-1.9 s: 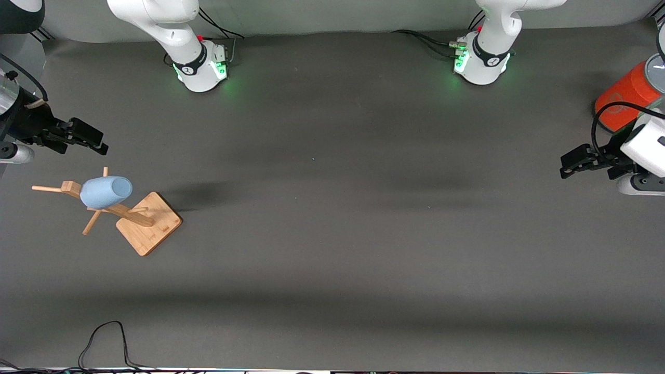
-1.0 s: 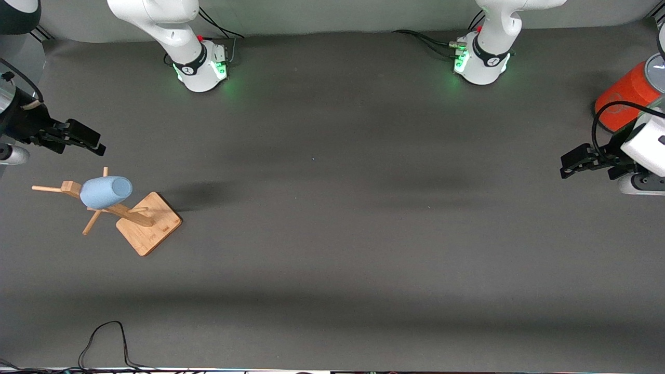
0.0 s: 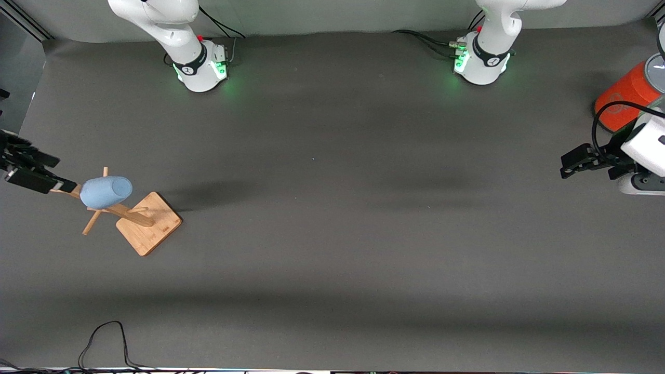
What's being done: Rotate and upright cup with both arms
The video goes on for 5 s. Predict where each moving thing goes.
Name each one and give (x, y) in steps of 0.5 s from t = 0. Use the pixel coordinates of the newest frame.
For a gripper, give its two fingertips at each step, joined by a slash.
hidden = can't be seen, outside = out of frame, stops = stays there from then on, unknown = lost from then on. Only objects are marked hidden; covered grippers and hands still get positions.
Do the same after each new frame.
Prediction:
light blue cup: (106, 192) (106, 192) (106, 192) (106, 192) (106, 192) (106, 192) (107, 191) (104, 192) (104, 193) (110, 195) (130, 196)
robot's left gripper: (564, 175)/(609, 176) (564, 175)/(608, 176) (564, 175)/(608, 176) (563, 176)/(607, 177) (563, 176)/(607, 177) (563, 176)/(606, 177) (562, 177)/(606, 178) (563, 177)/(607, 178) (562, 178)/(606, 179) (566, 180)/(610, 180) (581, 175)/(629, 171)
robot's right gripper: (59, 164)/(75, 188) (98, 159)/(109, 190) (107, 160)/(117, 191) (113, 166)/(122, 196) (115, 168)/(123, 198) (119, 171)/(126, 200) (123, 173)/(129, 198) (125, 176)/(130, 196) (126, 177)/(130, 198) (131, 179)/(134, 200) (150, 177)/(152, 199)

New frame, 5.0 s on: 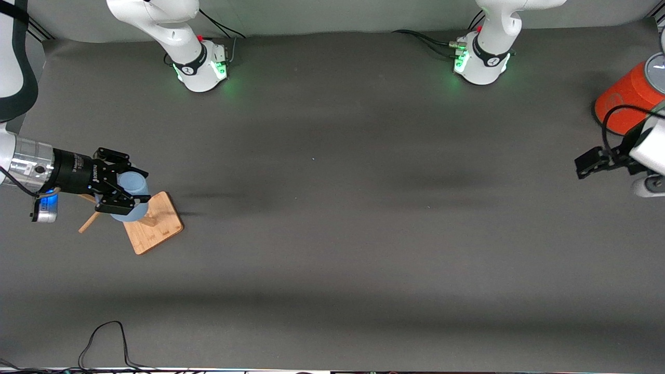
light blue cup: (131, 196) (160, 190) (234, 196) (295, 200) (330, 198) (366, 196) (385, 195) (392, 199) (392, 199) hidden hidden
robot's left gripper: (582, 174)/(629, 170) (587, 157)/(634, 152) (579, 164)/(625, 159) (579, 165)/(625, 161) (576, 169)/(621, 165) (566, 181)/(608, 177) (562, 182)/(604, 178) (501, 197)/(534, 182) (425, 223)/(449, 202) (391, 225)/(410, 203) (384, 211)/(403, 191)
robot's right gripper: (150, 177)/(153, 199) (179, 169)/(185, 191) (245, 169)/(257, 186) (312, 188)/(328, 200) (361, 183)/(378, 193) (374, 183)/(389, 191) (375, 183)/(398, 195) (347, 170)/(376, 181) (244, 169)/(278, 178) (174, 186)/(208, 196) (128, 183)/(162, 194)

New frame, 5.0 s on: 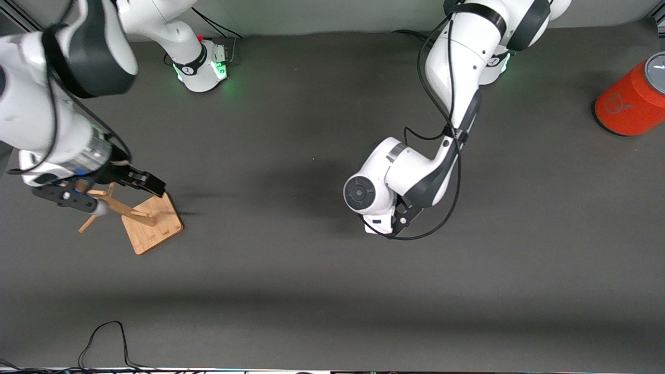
light blue cup: hidden (392, 199) (391, 199) (371, 197) (351, 195) (332, 193) (332, 190) stops
robot's left gripper: (384, 211)/(403, 191) (390, 194)/(397, 187) (394, 188)/(396, 186) (373, 188)/(375, 186) (334, 197)/(336, 195) (336, 188)/(337, 186) (335, 185)/(340, 178) (333, 190)/(349, 168) (352, 187)/(380, 168) (469, 187)/(510, 172) (558, 171)/(604, 164)
robot's right gripper: (127, 183)/(161, 193) (84, 162)/(120, 168) (91, 163)/(127, 166) (90, 165)/(126, 167) (85, 165)/(122, 167) (89, 162)/(126, 162) (93, 163)/(129, 161) (65, 165)/(102, 165) (61, 167)/(98, 167) (60, 163)/(98, 163) (60, 157)/(98, 157)

